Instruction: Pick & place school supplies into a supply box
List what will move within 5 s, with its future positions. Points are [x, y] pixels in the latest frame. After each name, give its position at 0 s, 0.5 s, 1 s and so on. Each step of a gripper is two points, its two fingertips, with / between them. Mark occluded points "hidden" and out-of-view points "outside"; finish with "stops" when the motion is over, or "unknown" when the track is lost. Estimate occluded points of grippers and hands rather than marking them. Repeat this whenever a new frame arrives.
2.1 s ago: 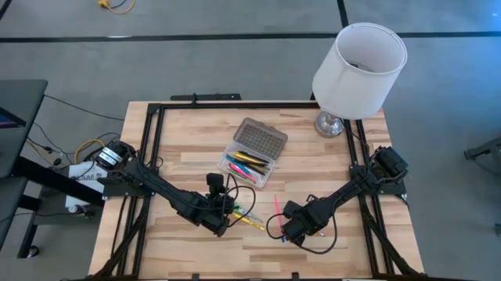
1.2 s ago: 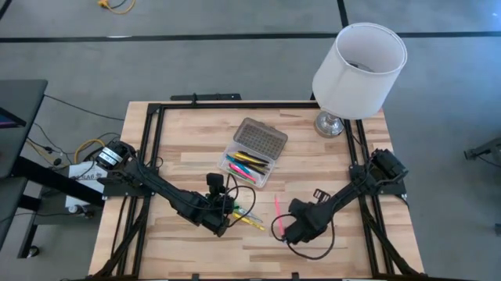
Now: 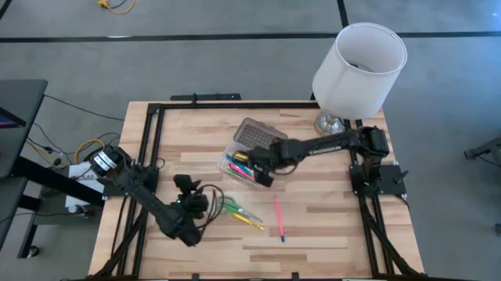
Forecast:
orange pencil: [261, 162] [254, 159] [250, 166] stops
robot's left gripper: [201, 180]/[202, 185] [199, 176]/[201, 180] [199, 176]/[201, 180] [199, 176]/[201, 180] [201, 176]/[203, 179] [202, 175]/[203, 179] [207, 179]/[208, 183] [212, 184]/[214, 188] [220, 184]/[221, 188] [228, 191]/[229, 195] [243, 216]/[241, 221]
robot's right gripper: [267, 163]/[267, 163] [248, 152]/[248, 152] [246, 158]/[247, 158] [248, 160]/[249, 158] [248, 160]/[249, 157] [244, 171]/[245, 168] [245, 189]/[245, 185] [248, 209]/[247, 206] [264, 201]/[262, 198] [289, 190]/[288, 186] [304, 189]/[303, 185]

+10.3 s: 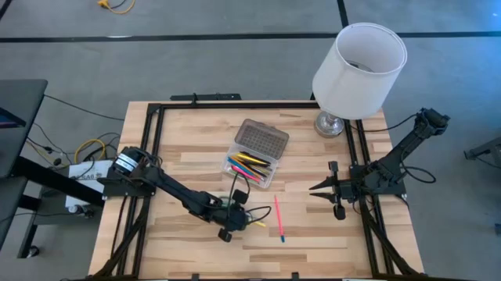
yellow pen: [249, 219] [255, 200] [252, 170] [250, 166] stops
robot's left gripper: [248, 218]/[247, 219] [254, 198]/[253, 199] [249, 172]/[249, 173] [249, 169]/[248, 170] [247, 163]/[247, 166] [246, 165]/[245, 170] [244, 186]/[243, 192] [233, 194]/[233, 198] [230, 204]/[230, 209] stops
robot's right gripper: [309, 194]/[309, 190] [310, 194]/[309, 190] [309, 194]/[309, 190] [309, 194]/[309, 191] [309, 194]/[309, 191] [309, 194]/[309, 190] [309, 194]/[309, 190] [309, 193]/[309, 190] [298, 192]/[298, 189] [279, 210]/[279, 207] [277, 215]/[280, 209]

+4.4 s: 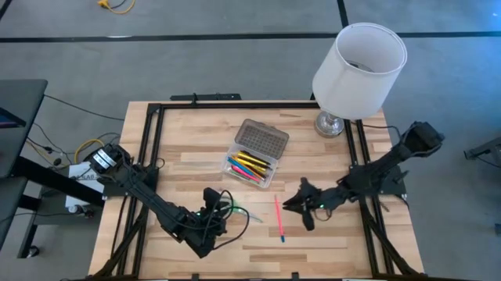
pink pencil with blue eraser: [279, 219] [279, 219] [279, 219] [279, 219] [279, 219] [283, 219] [284, 219] [285, 219] [286, 216] [288, 211] [291, 207]
robot's right gripper: [283, 207]/[283, 204] [275, 219]/[276, 213] [278, 214]/[280, 210] [278, 215]/[280, 210] [279, 215]/[282, 210] [283, 214]/[285, 210] [280, 215]/[283, 211] [279, 217]/[282, 213] [280, 217]/[283, 212] [286, 206]/[288, 201] [288, 201]/[291, 196]

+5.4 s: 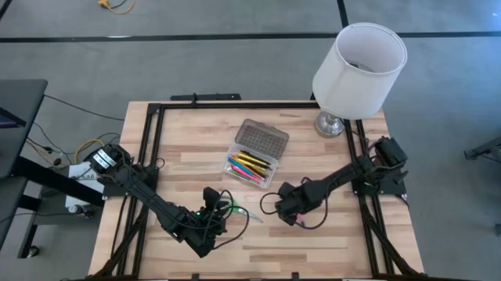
pink pencil with blue eraser: [293, 206] [294, 206] [296, 206] [296, 206] [297, 207] [298, 208] [298, 209] [298, 210] [298, 210] [288, 199] [270, 179]
robot's right gripper: [292, 204]/[295, 200] [299, 209]/[302, 205] [300, 207]/[301, 206] [298, 207]/[298, 207] [297, 209]/[297, 207] [297, 209]/[297, 208] [297, 212]/[297, 212] [297, 211]/[297, 211] [298, 211]/[298, 211] [293, 204]/[293, 204] [269, 174]/[269, 174]

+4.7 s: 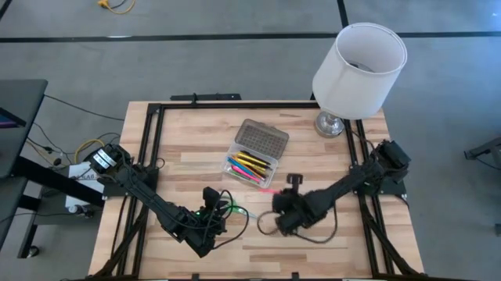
pink pencil with blue eraser: [283, 193] [262, 169] [255, 162] [254, 164] stops
robot's left gripper: [228, 203]/[227, 208] [227, 202]/[226, 206] [224, 199]/[223, 204] [224, 199]/[223, 204] [225, 202]/[224, 208] [234, 204]/[233, 210] [241, 206]/[240, 211] [240, 207]/[237, 212] [241, 209]/[238, 214] [240, 205]/[238, 210] [226, 200]/[224, 205]
robot's right gripper: [282, 193]/[282, 193] [257, 166]/[257, 166] [252, 160]/[253, 160] [252, 163]/[254, 160] [254, 180]/[255, 175] [277, 209]/[276, 204] [294, 225]/[294, 221] stops

